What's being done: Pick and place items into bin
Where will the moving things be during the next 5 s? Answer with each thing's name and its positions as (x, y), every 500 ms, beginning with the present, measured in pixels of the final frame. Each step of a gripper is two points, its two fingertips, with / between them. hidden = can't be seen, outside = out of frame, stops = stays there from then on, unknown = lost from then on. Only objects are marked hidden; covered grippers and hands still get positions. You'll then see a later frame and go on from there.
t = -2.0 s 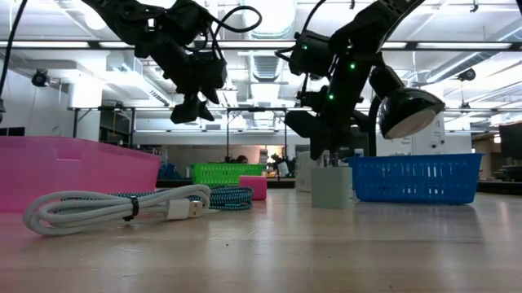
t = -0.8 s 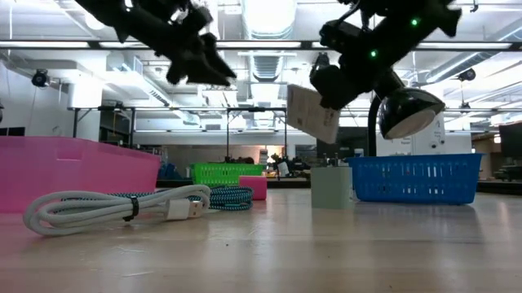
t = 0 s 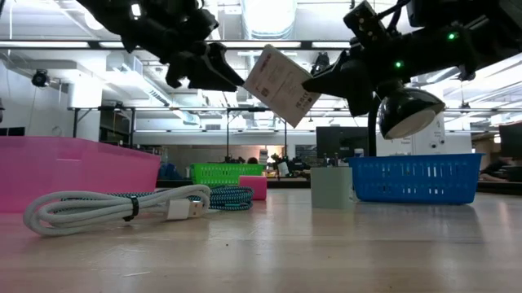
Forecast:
white cardboard box: (282, 85) (285, 98) (285, 100) (285, 100) (284, 99) (283, 99) (270, 106) (252, 116) (234, 128) (231, 140) (231, 147)
robot's left gripper: (242, 84)/(236, 90) (255, 85)/(249, 93) (267, 89)/(261, 98) (269, 85)/(266, 91) (267, 89)/(266, 90) (266, 87)/(266, 88) (254, 93)/(254, 95) (237, 104)/(235, 106) (223, 114)/(222, 116) (218, 124)/(216, 126) (218, 130)/(217, 131)
robot's right gripper: (303, 86)/(303, 85) (303, 96)/(304, 95) (304, 99)/(304, 98) (304, 99)/(304, 98) (302, 99)/(302, 98) (306, 100)/(309, 96) stops

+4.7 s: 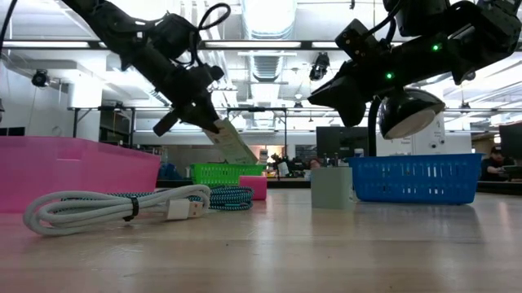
white cardboard box: (230, 145) (231, 149) (232, 152) (233, 156) (232, 173) stops
robot's left gripper: (219, 128)/(217, 129) (218, 128)/(216, 130) (223, 138)/(220, 143) (224, 131)/(219, 140) (214, 127)/(210, 137) (212, 121)/(212, 129) (232, 117)/(228, 119) (236, 90)/(227, 86) (231, 110)/(227, 105) (235, 107)/(236, 99) (230, 118)/(235, 108)

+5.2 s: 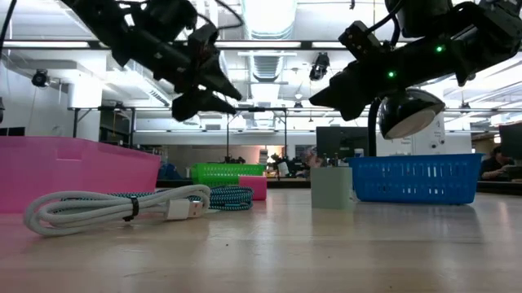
pale grey wall charger: (332, 187) (332, 187) (332, 187) (332, 187) (332, 187) (332, 187) (332, 187) (330, 187) (331, 176) (341, 139) (351, 102)
robot's left gripper: (235, 109)/(240, 99) (234, 94)/(237, 85) (229, 101)/(231, 93) (228, 103)/(229, 96) (226, 106)/(228, 99) stops
robot's right gripper: (309, 100)/(311, 99) (309, 66)/(310, 65) (308, 82)/(312, 87) (335, 96)/(337, 108) (335, 153)/(341, 152) (332, 183)/(340, 175) (331, 182)/(338, 175) (332, 184)/(335, 181) (331, 179)/(334, 177) (319, 158)/(322, 157) (333, 95)/(334, 96)

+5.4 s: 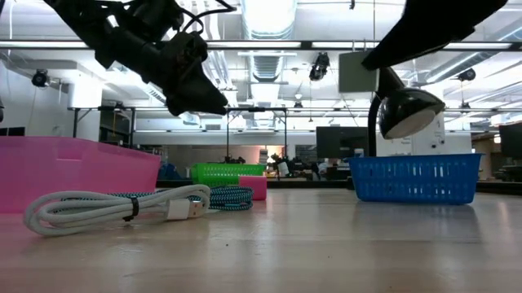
pale grey wall charger: (359, 72) (385, 85) (403, 107) (413, 132) (411, 146) (407, 140) (406, 127) (399, 125) (392, 142) (392, 163) (391, 171)
robot's right gripper: (365, 68)/(366, 69) (394, 76)/(396, 76) (409, 109)/(412, 107) (418, 131)/(422, 129) (413, 141)/(417, 139) (408, 137)/(410, 134) (410, 114)/(407, 114) (409, 115)/(405, 118) (396, 136)/(396, 139) (395, 160)/(395, 161) (391, 161)/(392, 162)

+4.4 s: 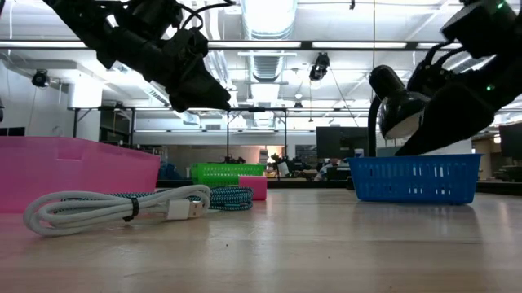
pale grey wall charger: (392, 161) (392, 169) (391, 177) stops
robot's left gripper: (228, 105)/(229, 98) (228, 105)/(229, 98) (228, 105)/(229, 98) (227, 106)/(229, 99) (228, 105)/(229, 99) (234, 97)/(234, 91) (264, 117)/(264, 107) (268, 121)/(270, 114) (257, 144)/(260, 146) (256, 166)/(259, 171) (251, 186)/(253, 194)
robot's right gripper: (396, 158)/(396, 158) (391, 162)/(392, 162) (389, 158)/(390, 160) (364, 119)/(366, 126) (406, 24)/(386, 34) (386, 42)/(373, 44) (375, 16)/(365, 16) (365, 46)/(358, 45) (365, 50)/(358, 48) stops

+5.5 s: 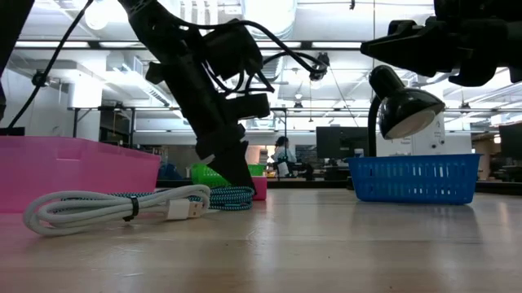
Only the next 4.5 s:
pink wall charger: (253, 188) (264, 166) (276, 144) (283, 130) (290, 118) (297, 106) (298, 105) (297, 106) (300, 107) (322, 112)
robot's left gripper: (250, 188)/(252, 195) (250, 189)/(250, 194) (269, 160)/(269, 160) (278, 137)/(277, 133) (287, 127)/(285, 120) (296, 116)/(294, 108) (298, 116)/(296, 107) (297, 117)/(295, 108) (295, 121)/(292, 107) (283, 108)/(281, 94)
robot's right gripper: (365, 51)/(359, 49) (365, 51)/(359, 50) (368, 59)/(362, 56) (382, 83)/(363, 66) (311, 113)/(302, 92) (307, 117)/(298, 95) (304, 114)/(295, 93) (303, 112)/(296, 95) (304, 117)/(299, 102) (324, 121)/(321, 107)

